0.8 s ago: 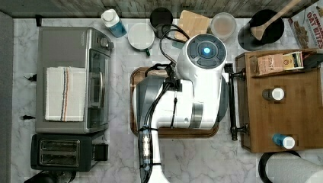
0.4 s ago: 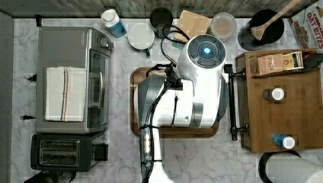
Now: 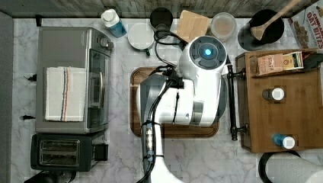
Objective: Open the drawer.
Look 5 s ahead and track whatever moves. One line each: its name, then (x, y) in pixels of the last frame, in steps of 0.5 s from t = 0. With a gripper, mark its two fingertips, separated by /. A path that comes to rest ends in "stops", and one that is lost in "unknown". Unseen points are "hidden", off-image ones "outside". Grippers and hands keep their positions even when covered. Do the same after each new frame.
wooden drawer with black handle: (271, 102) (271, 102) (271, 102) (271, 102) (271, 102) (271, 102) (271, 102) (270, 102) (268, 102) (262, 102) (250, 103)
gripper: (195, 88)/(173, 77) (208, 88)/(184, 86) (236, 97)/(213, 96) (248, 107)/(225, 104) (250, 98)/(227, 96) (244, 95)/(221, 93) (239, 94)/(218, 93) (235, 99)/(215, 98) (233, 100)/(213, 99) (227, 100)/(207, 99) (213, 100)/(193, 97)

